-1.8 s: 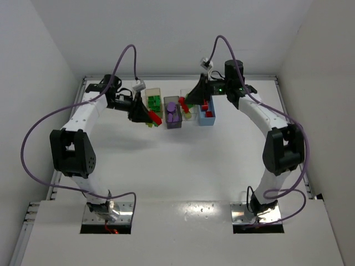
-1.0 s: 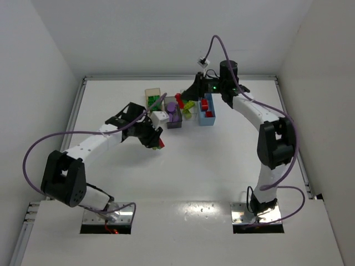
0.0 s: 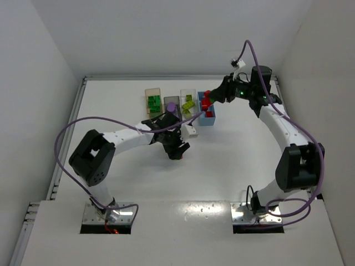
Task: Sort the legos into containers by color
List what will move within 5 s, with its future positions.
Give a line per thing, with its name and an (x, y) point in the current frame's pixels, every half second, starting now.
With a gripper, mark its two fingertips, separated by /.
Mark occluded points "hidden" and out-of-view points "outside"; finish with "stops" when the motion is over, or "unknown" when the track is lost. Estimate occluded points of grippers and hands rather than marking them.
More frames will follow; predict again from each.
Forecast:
red arched lego brick: (207, 99) (199, 103) (189, 109) (183, 114) (180, 114) (180, 114) (163, 124) (136, 111) (126, 111) (134, 111) (166, 102)
small green lego brick: (212, 99) (204, 102) (195, 108) (188, 112) (185, 112) (185, 112) (190, 99) (161, 99) (153, 102) (154, 107) (154, 108)
robot's left gripper: (176, 148)/(180, 158) (169, 106)/(173, 119) (170, 110)/(171, 116) (176, 108)/(175, 115) (180, 110)/(179, 117) (181, 113)/(181, 117) (166, 126)/(167, 129) (132, 107)/(138, 109) (121, 109)/(127, 110) (125, 109)/(131, 110) (160, 101)/(165, 103)
robot's right gripper: (208, 95)/(212, 93) (202, 99)/(203, 97) (191, 105)/(190, 103) (183, 111)/(182, 109) (179, 110)/(179, 108) (180, 110)/(179, 108) (188, 97)/(189, 94) (158, 95)/(161, 93) (152, 99)/(155, 97) (148, 101)/(155, 97) (194, 67)/(210, 54)

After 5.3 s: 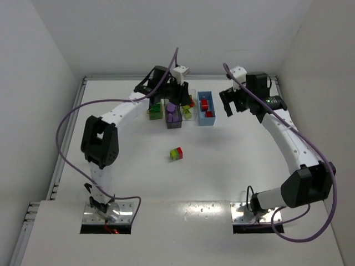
red arched lego brick: (191, 101) (204, 107) (207, 112) (207, 114) hidden hidden hidden hidden hidden hidden hidden
long red lego brick: (180, 153) (180, 153) (180, 153) (180, 153) (180, 153) (180, 153) (180, 153) (180, 153) (176, 155) (172, 158) (171, 159)
flat green lego plate: (177, 154) (177, 154) (177, 154) (177, 154) (177, 154) (177, 154) (177, 154) (177, 154) (174, 157) (171, 162) (170, 163)
lime lego brick: (173, 155) (173, 155) (173, 155) (173, 155) (173, 155) (173, 155) (173, 155) (173, 155) (172, 159) (170, 166) (170, 167)
robot's left gripper: (187, 100)/(192, 102) (206, 105)/(210, 108) (202, 104)/(211, 109) (170, 63)/(185, 73) (124, 101)/(135, 103) (124, 102)/(135, 105) (124, 106)/(135, 108) (123, 109)/(135, 111) (123, 110)/(134, 113) (123, 111)/(134, 114) (124, 113)/(136, 116)
robot's right gripper: (225, 107)/(244, 98) (246, 112)/(267, 105) (242, 114)/(262, 108) (216, 126)/(226, 116) (194, 155)/(192, 142) (188, 152)/(184, 139) (188, 155)/(182, 143) (184, 159)/(178, 147) (180, 155)/(177, 148) (180, 158)/(176, 147) (182, 153)/(174, 142)

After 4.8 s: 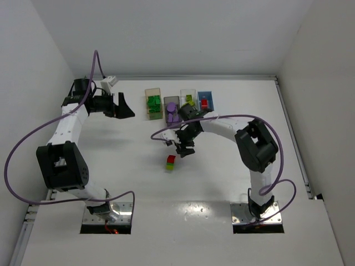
long red lego brick: (171, 159) (171, 159) (171, 159) (171, 159) (171, 159) (171, 160) (173, 157) (172, 144) (169, 133) (166, 121) (167, 120)
flat green lego plate: (170, 163) (170, 163) (170, 163) (170, 163) (170, 163) (171, 164) (171, 160) (169, 146) (165, 134) (162, 121) (163, 120)
lime lego brick: (170, 167) (170, 167) (170, 167) (170, 167) (170, 167) (170, 167) (169, 163) (166, 148) (161, 135) (157, 121) (158, 120)
robot's left gripper: (123, 112)/(134, 114) (126, 116)/(137, 118) (123, 118)/(134, 120) (120, 119)/(132, 120) (117, 122)/(129, 122) (114, 126)/(126, 126) (114, 129)/(126, 129) (129, 125)/(137, 131) (148, 117)/(151, 129) (157, 117)/(158, 130) (159, 118)/(160, 124)
robot's right gripper: (181, 157)/(176, 146) (180, 153)/(169, 143) (180, 158)/(168, 152) (179, 158)/(167, 153) (176, 160)/(166, 156) (177, 165)/(168, 161) (176, 166)/(170, 164) (168, 134)/(165, 128) (162, 121)/(162, 115) (162, 125)/(162, 120) (162, 124)/(162, 119)

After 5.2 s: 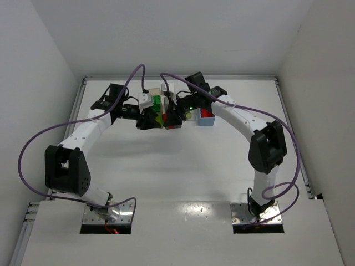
long red lego brick: (168, 120) (204, 110) (213, 111) (217, 112) (211, 109) (207, 107) stops
flat green lego plate: (163, 120) (175, 138) (184, 143) (191, 146) (191, 146) (191, 146) (191, 146) (191, 146) (191, 146) (190, 147) (183, 142)
lime lego brick: (159, 120) (166, 116) (180, 108) (190, 102) stops
robot's left gripper: (160, 119)/(161, 126) (169, 115)/(170, 120) (191, 99)/(194, 103) (189, 96)/(194, 100) (183, 87)/(192, 92) (169, 83)/(179, 91) (169, 111)/(176, 122) (183, 133)/(189, 145) (189, 141)/(195, 153) (193, 141)/(196, 147) (186, 143)/(188, 147)
robot's right gripper: (165, 124)/(165, 119) (201, 112)/(205, 107) (212, 113)/(217, 109) (213, 113)/(218, 109) (208, 109)/(213, 106) (202, 98)/(207, 97) (198, 101)/(211, 98) (214, 76)/(232, 75) (243, 88)/(263, 91) (248, 90)/(267, 93) (241, 94)/(259, 96)

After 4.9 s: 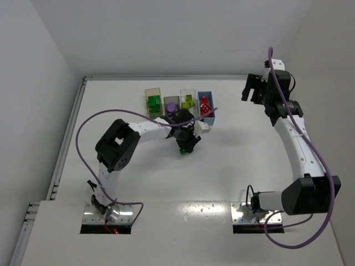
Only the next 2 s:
flat green lego plate: (186, 150) (164, 106) (153, 102) (154, 101) (158, 103)
robot's left gripper: (189, 146)/(191, 151) (166, 99)/(170, 103) (149, 102)/(153, 103) (152, 98)/(158, 99) (148, 95)/(162, 96)
robot's right gripper: (244, 92)/(263, 94) (226, 99)/(241, 101) (220, 93)/(234, 95) stops

